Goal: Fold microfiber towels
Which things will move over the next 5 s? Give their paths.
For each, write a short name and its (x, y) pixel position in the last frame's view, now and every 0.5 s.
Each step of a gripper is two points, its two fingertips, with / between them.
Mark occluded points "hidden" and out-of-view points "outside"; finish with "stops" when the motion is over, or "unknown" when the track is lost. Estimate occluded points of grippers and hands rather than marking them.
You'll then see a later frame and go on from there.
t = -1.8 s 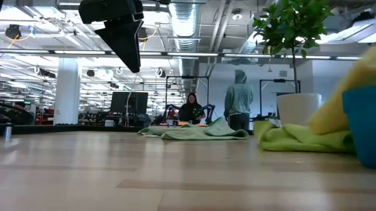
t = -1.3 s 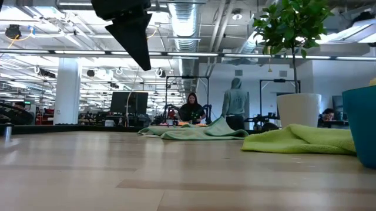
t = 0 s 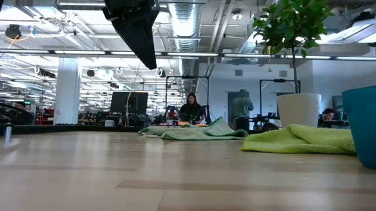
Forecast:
mint green microfiber towel: (195, 131) (195, 131) (195, 131) (195, 131) (195, 131) (195, 131) (195, 131) (195, 131) (194, 131) (194, 131) (181, 132)
robot's left gripper: (150, 67)/(153, 69) (150, 67)/(152, 69) (148, 68)/(149, 70) (158, 73)/(159, 76) (173, 86)/(174, 89) (169, 116)/(168, 123) (169, 129)/(168, 136) (170, 133)/(169, 140) (164, 137)/(165, 141) (159, 141)/(159, 141) (130, 135)/(130, 135)
robot's right gripper: outside outside outside outside outside outside outside outside outside outside (265, 5)/(267, 3)

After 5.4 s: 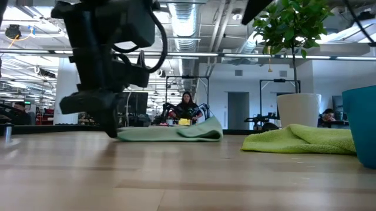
mint green microfiber towel: (172, 132) (162, 132) (160, 132) (160, 132) (160, 132) (160, 132) (160, 132) (159, 132) (159, 130) (166, 120) (172, 104)
robot's left gripper: (113, 136)/(113, 137) (92, 135)/(92, 135) (91, 129)/(91, 129) (91, 129)/(91, 129) (91, 129)/(91, 129) (91, 129)/(91, 129) (91, 129)/(91, 129) (92, 129)/(92, 129) (95, 128)/(95, 128) (115, 97)/(115, 97) (141, 43)/(141, 43)
robot's right gripper: (244, 24)/(244, 23) (205, 42)/(202, 44) (181, 78)/(180, 76) (181, 105)/(181, 101) (164, 127)/(166, 123) (162, 132)/(165, 125) (168, 134)/(171, 128) (168, 126)/(168, 126) (189, 97)/(189, 97) (227, 77)/(227, 77) (235, 51)/(235, 51)

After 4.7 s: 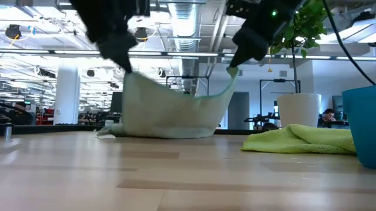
mint green microfiber towel: (170, 112) (173, 98) (176, 92) (173, 88) (190, 81) (196, 88) (193, 98) (191, 109) (189, 119) (191, 122) (192, 124)
robot's left gripper: (129, 73)/(129, 73) (140, 42)/(140, 42) (140, 47)/(140, 47) (144, 33)/(144, 33) (154, 16)/(154, 16) (144, 19)/(144, 19) (121, 59)/(121, 59) (112, 84)/(112, 84) (121, 99)/(121, 99) (128, 103)/(128, 103) (132, 107)/(132, 107)
robot's right gripper: (232, 65)/(232, 65) (238, 47)/(238, 47) (240, 51)/(240, 51) (234, 44)/(234, 44) (243, 19)/(243, 19) (263, 32)/(263, 32) (279, 49)/(279, 49) (276, 81)/(276, 81) (258, 90)/(258, 89) (246, 97)/(246, 97) (244, 104)/(244, 104)

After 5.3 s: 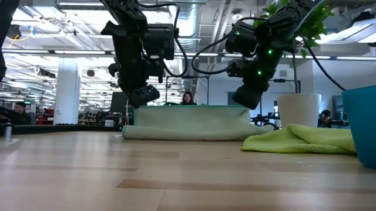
mint green microfiber towel: (192, 124) (198, 132) (198, 132) (198, 132) (198, 132) (198, 132) (198, 132) (198, 132) (201, 132) (201, 125) (213, 119)
robot's left gripper: (135, 107)/(135, 108) (133, 106)/(136, 110) (134, 112)/(137, 117) (132, 110)/(131, 116) (120, 126)/(117, 133) (126, 122)/(121, 129) (137, 121)/(133, 129) (135, 132)/(131, 140) (140, 131)/(140, 131) (182, 107)/(182, 107) (207, 93)/(207, 93)
robot's right gripper: (245, 105)/(245, 105) (244, 107)/(246, 103) (241, 96)/(245, 89) (239, 88)/(241, 84) (241, 88)/(240, 84) (241, 88)/(241, 85) (241, 88)/(241, 85) (242, 88)/(242, 85) (246, 91)/(245, 87) (251, 80)/(250, 77) (252, 71)/(251, 69)

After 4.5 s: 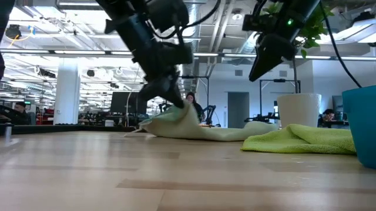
mint green microfiber towel: (201, 125) (213, 119) (224, 115) (232, 117) (239, 120) (241, 122) (241, 123) stops
robot's left gripper: (182, 107)/(182, 107) (207, 93)/(207, 93) (218, 79)/(218, 79) (236, 84)/(236, 84) (259, 92)/(259, 92) (255, 93)/(255, 93) (256, 101)/(256, 101) (257, 99)/(257, 100) (254, 97)/(257, 101) (237, 86)/(239, 89) (200, 76)/(201, 76)
robot's right gripper: (251, 80)/(250, 77) (252, 71)/(251, 69) (252, 71)/(251, 69) (251, 70)/(251, 69) (261, 76)/(261, 73) (271, 80)/(270, 77) (277, 82)/(274, 80) (276, 82)/(273, 80) (276, 82)/(274, 80) (270, 81)/(268, 80) (262, 87)/(268, 89)

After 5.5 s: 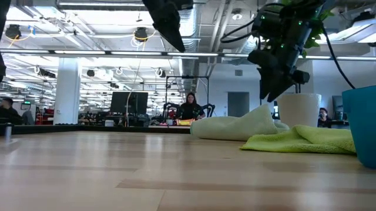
mint green microfiber towel: (241, 125) (241, 125) (241, 125) (243, 125) (248, 123) (258, 124) (261, 126) (260, 127) (259, 127) (259, 128) (263, 129)
robot's left gripper: (184, 52)/(184, 52) (175, 53)/(174, 53) (174, 53)/(174, 53) (173, 54)/(173, 53) (173, 54)/(172, 53) (173, 54)/(172, 54) (173, 54)/(172, 54) (173, 54)/(172, 54) (172, 55)/(172, 54) (169, 56)/(169, 55) (168, 56)/(168, 55)
robot's right gripper: (261, 99)/(269, 102) (258, 106)/(267, 110) (257, 106)/(266, 110) (258, 117)/(264, 119) (258, 106)/(259, 106) (279, 107)/(280, 107) (287, 124)/(288, 124) (280, 122)/(284, 120) (266, 106)/(270, 104) (261, 132)/(263, 128) (261, 115)/(262, 112)

